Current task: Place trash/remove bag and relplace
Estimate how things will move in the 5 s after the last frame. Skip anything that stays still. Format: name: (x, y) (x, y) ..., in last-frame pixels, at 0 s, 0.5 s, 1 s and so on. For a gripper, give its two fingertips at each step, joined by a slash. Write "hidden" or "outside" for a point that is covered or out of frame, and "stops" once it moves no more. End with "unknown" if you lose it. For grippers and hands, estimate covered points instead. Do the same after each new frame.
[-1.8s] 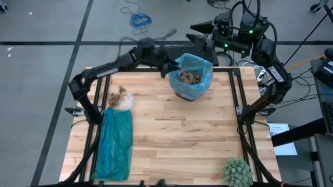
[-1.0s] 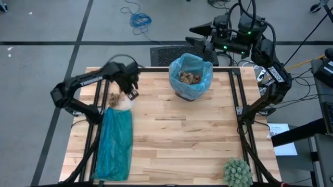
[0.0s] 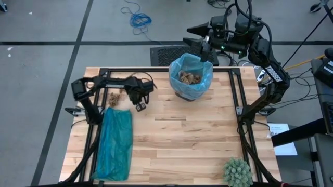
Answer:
clear plastic scrap: (127, 101) (152, 89) (176, 77) (185, 76) (187, 78) stops
small brown paper scrap: (122, 89) (122, 89) (122, 89) (122, 89) (122, 89) (122, 89) (122, 89) (122, 89) hidden (153, 50) (164, 53)
robot's left gripper: (135, 101)/(136, 102) (153, 76)/(153, 76) (181, 68)/(181, 68) (182, 71)/(184, 75) (134, 68)/(136, 71) (122, 86)/(122, 86) (119, 90)/(119, 91) (119, 89)/(123, 90) (131, 88)/(131, 89) (152, 55)/(152, 55) (168, 60)/(168, 60)
robot's right gripper: (183, 38)/(187, 30) (183, 38)/(187, 30) (181, 38)/(185, 30) (181, 40)/(184, 32) (181, 42)/(184, 34) (174, 60)/(175, 60) (155, 71)/(156, 69) (156, 71)/(158, 67) (155, 72)/(157, 68) (154, 66)/(156, 62) (172, 54)/(174, 52)

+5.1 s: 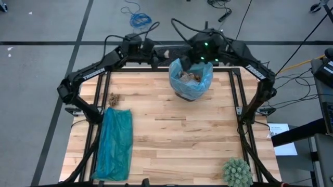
small brown paper scrap: (166, 54) (179, 60) (187, 64) (183, 75) stops
large crumpled brown paper: (114, 99) (114, 99) (114, 99) (114, 99) (114, 99) (114, 99) (114, 99) (114, 99) (114, 99) (120, 95) (145, 75)
robot's left gripper: (168, 59)/(168, 59) (181, 64)/(181, 64) (187, 65)/(188, 68) (179, 62)/(181, 66) (135, 66)/(137, 69) (120, 78)/(120, 78) (117, 87)/(117, 87) (111, 96)/(113, 97) (110, 97)/(115, 99) (121, 101)/(123, 102) (142, 69)/(142, 69)
robot's right gripper: (179, 58)/(181, 56) (192, 64)/(192, 64) (192, 65)/(192, 65) (192, 64)/(192, 64) (191, 63)/(191, 63) (197, 70)/(197, 70) (198, 73)/(198, 73) (198, 73)/(198, 73) (198, 74)/(198, 74) (197, 75)/(197, 75) (195, 73)/(195, 73)

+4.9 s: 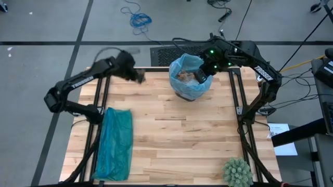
large crumpled brown paper: (140, 76) (163, 71) (185, 66) (185, 70) (185, 73) (183, 77) (179, 83) (174, 89) (172, 93) (172, 93) (168, 93)
dark brown trash bin: (190, 79) (190, 79) (190, 79) (190, 79) (190, 79) (189, 81) (185, 86) (180, 91) (178, 94) (178, 94) (173, 92)
light blue bin liner: (191, 76) (191, 76) (191, 76) (191, 76) (191, 76) (189, 78) (185, 84) (181, 89) (178, 92) (178, 92) (174, 91)
robot's left gripper: (138, 78)/(138, 78) (163, 57)/(163, 57) (184, 68)/(184, 68) (188, 68)/(188, 70) (181, 61)/(182, 63) (148, 44)/(148, 44) (130, 45)/(130, 45) (127, 49)/(127, 49) (127, 49)/(127, 49) (124, 52)/(124, 52) (115, 53)/(115, 53)
robot's right gripper: (196, 74)/(196, 74) (191, 66)/(191, 66) (186, 60)/(186, 60) (184, 58)/(184, 58) (186, 57)/(186, 57) (188, 63)/(188, 63) (186, 75)/(186, 75) (172, 93)/(172, 93) (175, 92)/(175, 92) (176, 94)/(176, 94) (166, 94)/(166, 94)

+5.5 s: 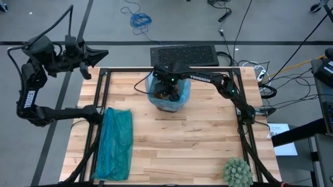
robot's right gripper: (164, 94)/(164, 94) (161, 85)/(161, 85) (158, 88)/(158, 87) (153, 116)/(153, 115) (149, 128)/(151, 125) (155, 125)/(158, 120) (155, 114)/(158, 110) (156, 113)/(159, 110) (162, 117)/(165, 113) (166, 106)/(167, 104) (162, 111)/(162, 111)

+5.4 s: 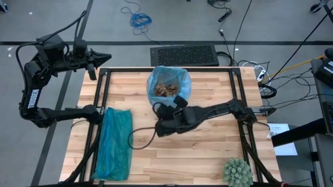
robot's left gripper: (115, 57)/(115, 57) (114, 60)/(114, 60) (117, 60)/(117, 60) (117, 61)/(117, 61) (118, 60)/(118, 60) (116, 53)/(116, 53) (119, 55)/(119, 55) (138, 62)/(138, 62) (146, 70)/(146, 70) (146, 73)/(146, 73) (150, 67)/(150, 67)
robot's right gripper: (163, 109)/(163, 109) (159, 103)/(159, 103) (158, 117)/(161, 111) (160, 109)/(160, 109) (160, 85)/(160, 85) (162, 71)/(162, 71) (169, 64)/(169, 64) (166, 76)/(166, 76) (166, 77)/(166, 77) (166, 77)/(166, 76) (164, 75)/(164, 74)

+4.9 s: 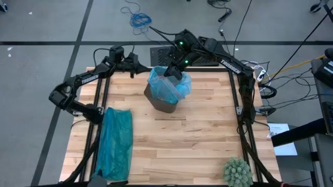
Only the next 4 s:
robot's left gripper: (149, 69)/(150, 69) (143, 51)/(143, 51) (132, 38)/(132, 38) (132, 39)/(132, 39) (128, 41)/(128, 41) (125, 44)/(125, 44) stops
robot's right gripper: (164, 76)/(164, 75) (171, 64)/(173, 59) (180, 95)/(181, 89) (173, 98)/(175, 93) (169, 82)/(169, 82) (162, 68)/(162, 68) (175, 60)/(177, 56) (195, 73)/(198, 64) (185, 80)/(188, 74)

